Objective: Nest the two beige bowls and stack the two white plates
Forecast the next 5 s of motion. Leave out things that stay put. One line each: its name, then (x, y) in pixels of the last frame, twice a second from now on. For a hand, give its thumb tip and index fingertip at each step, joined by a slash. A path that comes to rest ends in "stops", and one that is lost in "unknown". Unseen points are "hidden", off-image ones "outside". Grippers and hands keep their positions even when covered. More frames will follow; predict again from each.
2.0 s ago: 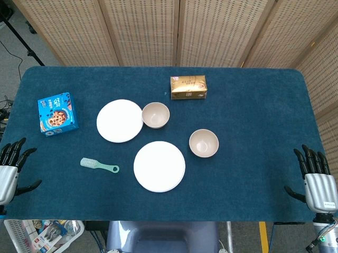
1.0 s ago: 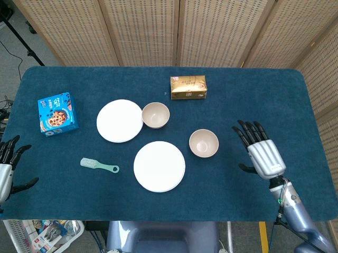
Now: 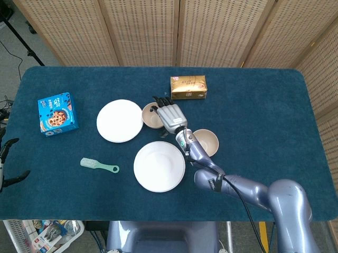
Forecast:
beige bowl: (156, 115) (156, 115) (158, 111) (162, 106) (179, 107) (210, 123) (205, 135) (202, 140) (202, 141) (204, 142) (204, 142)
left robot hand: (30, 171)/(19, 139) (27, 169)/(15, 137) (26, 168)/(14, 136) (27, 168)/(15, 136) (31, 170)/(20, 138) (34, 171)/(23, 139) (35, 172)/(25, 140) (34, 172)/(24, 140) (34, 172)/(23, 140) (35, 173)/(25, 141) (37, 174)/(28, 142)
right robot hand: (161, 137)/(151, 110) (168, 131)/(160, 113) (166, 125)/(163, 118) (169, 120)/(167, 116) (187, 122)/(186, 119) (219, 139)/(218, 136) (215, 150)/(213, 147) (212, 155)/(210, 152) (211, 157)/(207, 149) (213, 164)/(198, 140) (209, 166)/(194, 143)

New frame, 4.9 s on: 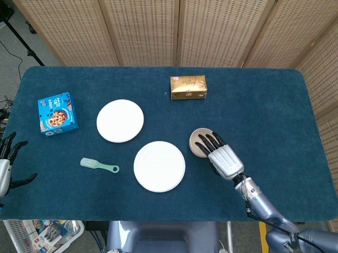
left robot hand: (37, 174)/(28, 142) (35, 173)/(26, 141) (35, 173)/(25, 141) (35, 173)/(25, 141) (35, 173)/(25, 141) (36, 174)/(27, 142) (54, 179)/(53, 147) (85, 188)/(95, 159) (119, 194)/(131, 171) (138, 190)/(149, 173) (143, 184)/(149, 177)
right robot hand: (211, 166)/(195, 143) (201, 168)/(186, 145) (197, 170)/(181, 147) (196, 172)/(181, 149) (196, 172)/(180, 149) (201, 171)/(182, 143) (230, 162)/(221, 126) (280, 162)/(289, 124) (296, 176)/(314, 139) (299, 178)/(321, 141) (300, 178)/(322, 141)

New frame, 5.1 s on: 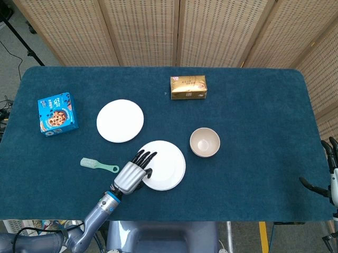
white plate: (160, 166) (161, 162) (155, 144) (140, 122) (125, 112) (115, 119) (111, 126) (112, 125) (116, 119) (114, 123) (114, 123)
left robot hand: (144, 183)/(148, 178) (145, 176)/(148, 171) (139, 151)/(142, 147) (126, 126)/(128, 123) (111, 119)/(113, 115) (100, 130)/(102, 125) (96, 142)/(99, 130) (102, 143)/(108, 126) (109, 138)/(116, 120) (99, 143)/(105, 109) (104, 154)/(114, 121)
right robot hand: (299, 178)/(322, 141) (298, 178)/(320, 141) (297, 178)/(319, 141) (296, 178)/(316, 142) (293, 179)/(311, 142) (290, 179)/(308, 142) stops

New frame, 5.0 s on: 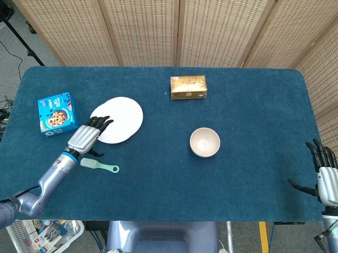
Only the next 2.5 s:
left robot hand: (104, 154)/(114, 121) (105, 148)/(115, 115) (109, 141)/(118, 109) (107, 142)/(116, 109) (94, 149)/(99, 115) (79, 156)/(79, 120)

